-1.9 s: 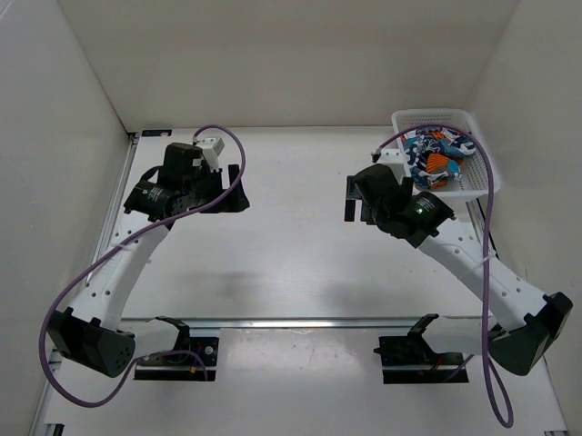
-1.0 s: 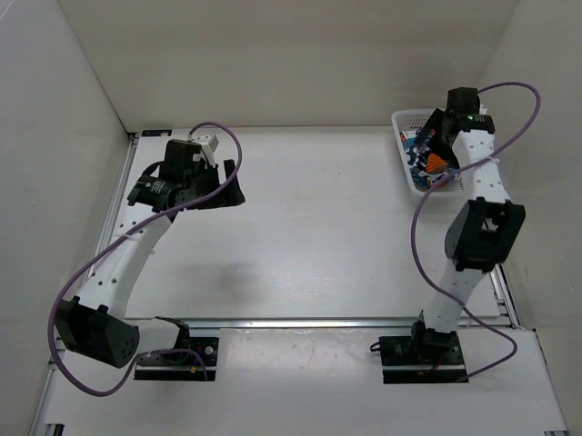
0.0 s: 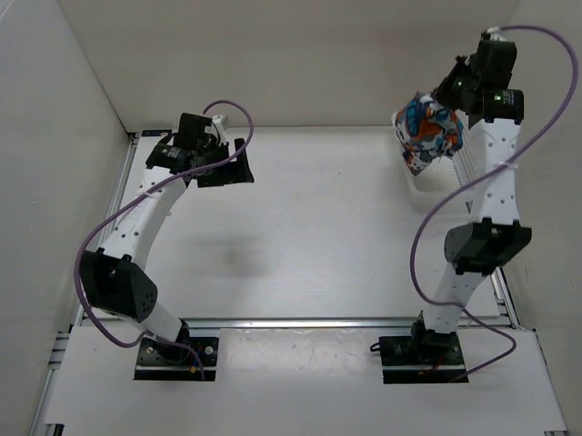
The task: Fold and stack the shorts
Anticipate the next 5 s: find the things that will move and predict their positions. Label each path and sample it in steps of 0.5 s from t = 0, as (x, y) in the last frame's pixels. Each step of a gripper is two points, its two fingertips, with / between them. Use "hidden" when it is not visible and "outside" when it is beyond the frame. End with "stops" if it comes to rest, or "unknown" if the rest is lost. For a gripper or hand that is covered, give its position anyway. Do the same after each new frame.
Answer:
colorful patterned shorts: (429, 133) (333, 189) (273, 225) (273, 225) (273, 225) (259, 181) (286, 146) (299, 182) (301, 187) (300, 186) (296, 188)
robot's left gripper: (224, 183)/(252, 179) (166, 166)/(194, 153) (215, 206)/(242, 197) (214, 245)/(240, 234) (230, 240)/(230, 240) (212, 177)/(212, 177) (193, 169)/(204, 160) (198, 233)/(218, 219) (204, 224)/(223, 211) (216, 210)/(216, 210) (189, 165)/(189, 165)
robot's right gripper: (433, 93)/(433, 93) (308, 151)/(317, 150) (328, 213)/(355, 214) (304, 232)/(329, 239) (309, 229)/(331, 239) (305, 179)/(305, 179) (342, 152)/(342, 152) (365, 241)/(388, 252) (356, 234)/(372, 248) (341, 233)/(347, 237) (350, 167)/(350, 167)

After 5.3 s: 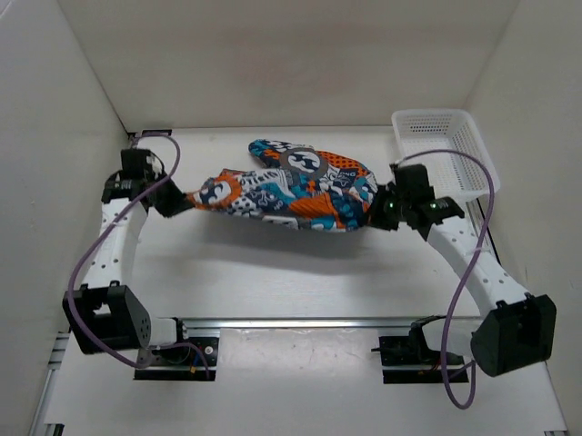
colorful patterned shorts: (293, 189) (293, 232) (291, 229) (287, 220) (273, 201) (262, 204) (260, 240) (272, 232) (280, 234) (292, 243) (302, 259)
robot's left gripper: (191, 205)/(191, 205) (191, 244)/(191, 244) (190, 244)/(190, 244) (187, 234)/(187, 234) (142, 128)/(142, 128) (74, 131)/(74, 131) (161, 111)/(161, 111) (191, 146)/(191, 146) (189, 155)/(189, 155) (207, 234)/(207, 234) (226, 287)/(234, 282)
robot's right gripper: (362, 221)/(362, 221) (357, 262)/(377, 272) (337, 283)/(351, 297) (340, 263)/(340, 263) (370, 168)/(370, 168) (417, 185)/(417, 185) (360, 184)/(360, 184) (342, 184)/(342, 184) (348, 176)/(348, 176) (373, 220)/(373, 220) (388, 248)/(400, 253)

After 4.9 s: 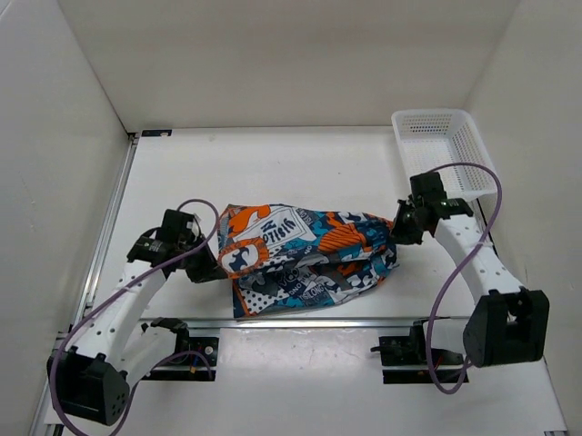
colorful patterned shorts: (302, 258) (304, 261) (301, 259) (269, 241) (261, 229) (263, 228) (268, 223) (284, 229) (293, 240) (280, 241) (273, 243)
robot's left gripper: (225, 275)/(225, 275) (221, 297)/(245, 284) (236, 285)/(240, 283) (237, 224)/(237, 224) (202, 214)/(202, 214) (201, 222)/(201, 222) (189, 185)/(189, 185) (214, 267)/(218, 264) (213, 272)/(231, 260) (218, 245)/(234, 235) (211, 232)/(211, 232)
robot's right gripper: (390, 240)/(390, 240) (379, 261)/(406, 278) (374, 263)/(378, 266) (330, 246)/(332, 248) (340, 229)/(357, 238) (337, 216)/(337, 216) (356, 166)/(356, 166) (380, 236)/(381, 236) (368, 221)/(390, 233) (349, 239)/(365, 246) (347, 238)/(371, 246)

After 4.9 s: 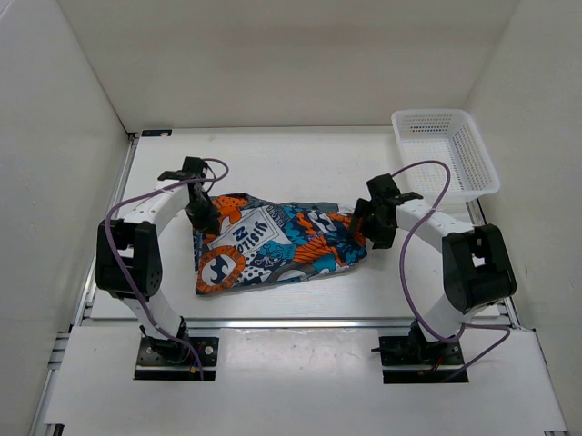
colorful patterned shorts: (275, 243) (266, 244) (307, 231) (319, 222) (307, 223) (292, 228) (289, 226) (289, 225) (288, 225) (280, 223) (275, 223)
robot's left gripper: (217, 233)/(217, 233) (203, 231)/(203, 231) (219, 231)/(219, 231) (249, 231)/(249, 231) (256, 227)/(256, 227) (253, 227)/(253, 227) (236, 215)/(237, 215) (254, 210)/(276, 206) (266, 220)/(267, 220) (248, 216)/(252, 215) (236, 202)/(236, 202)
robot's right gripper: (349, 237)/(372, 246) (340, 245)/(340, 245) (383, 221)/(383, 221) (392, 205)/(392, 205) (360, 195)/(361, 195) (291, 205)/(292, 205) (300, 191)/(308, 190) (328, 219)/(347, 221) (318, 225)/(343, 229) (318, 235)/(321, 235) (319, 213)/(336, 215)

